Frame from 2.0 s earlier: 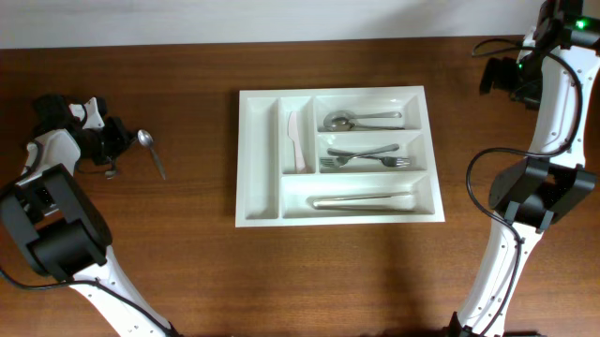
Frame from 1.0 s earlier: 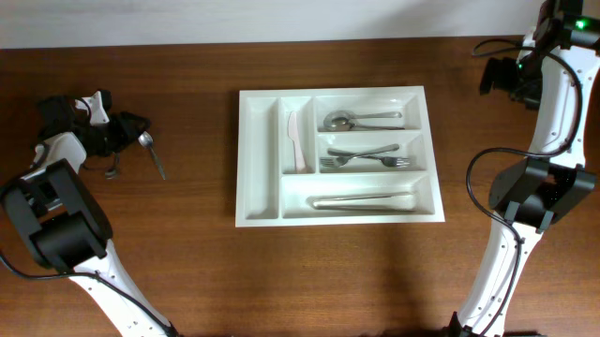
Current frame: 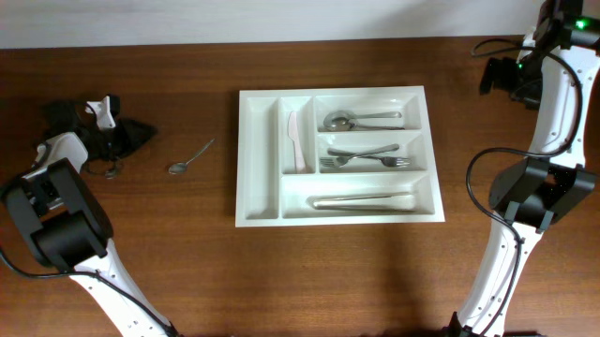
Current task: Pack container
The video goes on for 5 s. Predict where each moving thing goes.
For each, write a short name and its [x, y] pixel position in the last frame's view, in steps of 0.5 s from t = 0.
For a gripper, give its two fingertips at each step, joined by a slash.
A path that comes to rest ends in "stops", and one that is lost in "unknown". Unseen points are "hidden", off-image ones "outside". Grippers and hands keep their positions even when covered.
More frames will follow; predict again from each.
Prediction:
robot's left gripper: [151, 131]/[157, 127] [151, 156]/[166, 149] [147, 143]/[173, 144] [163, 145]/[182, 128] [179, 164]/[194, 144] [164, 181]/[180, 162] [157, 170]/[174, 152] [168, 176]/[182, 158] [170, 170]/[180, 158] [176, 171]/[185, 159] [182, 166]/[185, 162]

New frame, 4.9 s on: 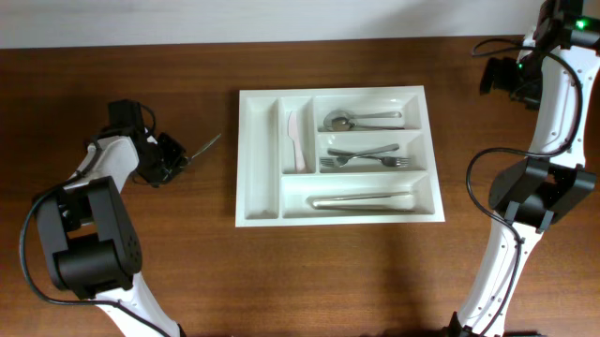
small metal teaspoon: [199, 152] [200, 149] [195, 137] [190, 117] [194, 109] [210, 129] [237, 135] [238, 146] [252, 149] [262, 156] [262, 156]
robot's left gripper: [181, 166]/[186, 160] [187, 161]/[187, 160] [186, 155]/[186, 155] [168, 119]/[169, 119] [175, 125]/[175, 125] [190, 138]/[190, 138] [228, 143]/[228, 143] [226, 153]/[226, 153] [240, 148]/[240, 148] [243, 157]/[257, 135] [160, 162]/[189, 145]

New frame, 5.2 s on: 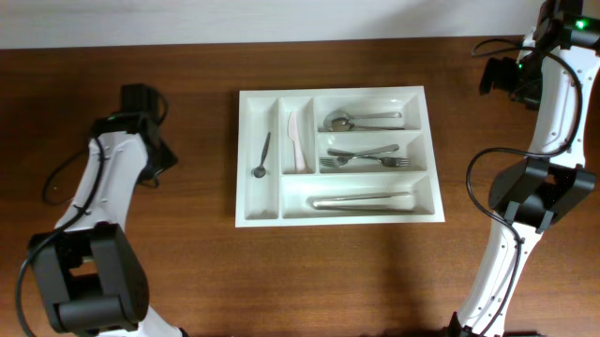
small metal teaspoon: hidden hidden hidden hidden [117, 150] [120, 146] [135, 106] [186, 98] [235, 103] [238, 124] [256, 135]
robot's left gripper: [130, 182]/[158, 164] [109, 195]/[134, 174] [110, 192]/[134, 170] [108, 177]/[128, 155] [114, 169]/[118, 164] [120, 161]/[120, 161] [134, 123]/[134, 123] [178, 97]/[178, 97] [233, 125]/[233, 125] [231, 142]/[231, 142] [251, 150]/[251, 150]

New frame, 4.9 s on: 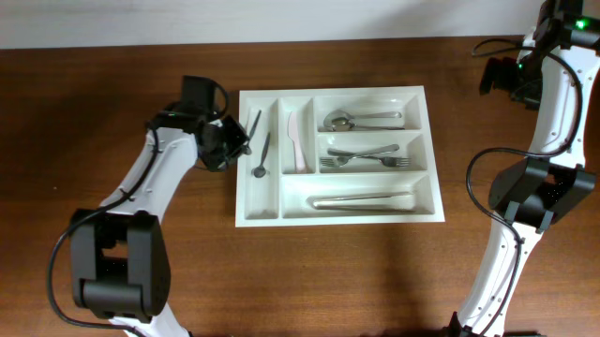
small metal teaspoon: [252, 134] [263, 139] [263, 143] stops
robot's left gripper: [244, 148]/[244, 148] [249, 154]/[256, 147] [239, 140]/[259, 124] [129, 125]/[169, 116] [93, 138]/[142, 129] stops
robot's right gripper: [483, 92]/[526, 105] [483, 92]/[526, 105] [483, 92]/[526, 105] [483, 92]/[526, 105] [483, 92]/[526, 105] [498, 72]/[545, 86] [499, 151]/[560, 165] [499, 126]/[566, 135] [452, 176]/[509, 177] [428, 201]/[481, 197] [425, 206]/[476, 204]

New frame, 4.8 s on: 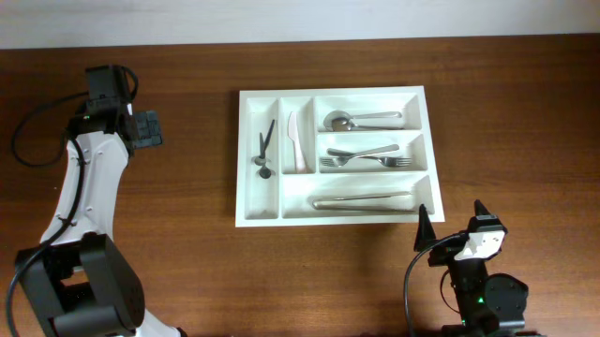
robot's left gripper: [94, 140]/[143, 132] [94, 140]/[143, 132] [94, 140]/[143, 132] [94, 140]/[144, 132] [60, 97]/[124, 85] [112, 188]/[169, 179] [131, 211]/[186, 205] [142, 217]/[194, 212] stops

